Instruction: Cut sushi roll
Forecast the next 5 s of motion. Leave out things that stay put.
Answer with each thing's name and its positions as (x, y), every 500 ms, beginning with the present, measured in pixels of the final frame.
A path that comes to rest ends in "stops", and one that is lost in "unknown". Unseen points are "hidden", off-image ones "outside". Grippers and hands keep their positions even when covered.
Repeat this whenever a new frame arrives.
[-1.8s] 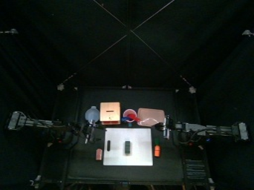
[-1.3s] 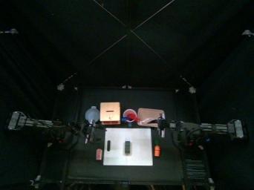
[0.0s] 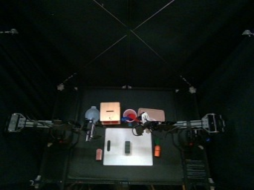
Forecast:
red plastic knife: (134, 117) (134, 118) (134, 117) (134, 116) (134, 122) (134, 129) (133, 130) (132, 129) (131, 130) (131, 132) (130, 138)
robot's left gripper: (103, 132) (103, 131) (102, 132) (102, 131) (102, 129) (104, 130) (115, 130) (118, 133) (119, 133) (120, 133) (117, 142)
robot's right gripper: (138, 122) (138, 122) (138, 121) (143, 119) (152, 125) (148, 130) (144, 130) (143, 129) (143, 129) (142, 131) (143, 141)

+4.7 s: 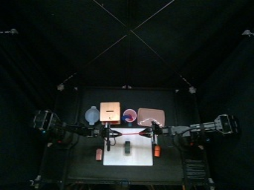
red plastic knife: (130, 134) (130, 140) (130, 143) (130, 144) (130, 143) (131, 143) (131, 143) (131, 143) (131, 144) stops
robot's left gripper: (119, 135) (117, 143) (117, 144) (118, 145) (118, 144) (118, 144) (118, 141) (118, 140) (118, 145) stops
robot's right gripper: (143, 135) (143, 142) (142, 146) (143, 146) (143, 145) (143, 145) (143, 144) (143, 142) (145, 147) stops

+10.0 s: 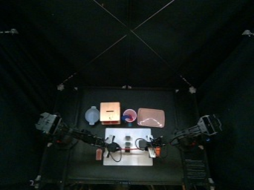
red plastic knife: (130, 149) (130, 149) (130, 149) (130, 150) (129, 151) (129, 149) (135, 149) (144, 139) (146, 137) stops
robot's right gripper: (145, 151) (145, 150) (145, 150) (145, 152) (145, 154) (146, 151) (149, 150) (156, 146) (154, 148) (156, 147) (154, 151)

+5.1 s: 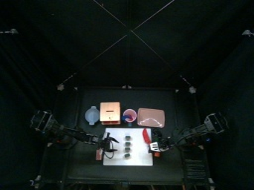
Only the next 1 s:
robot's right gripper: (153, 152) (150, 155) (148, 146)

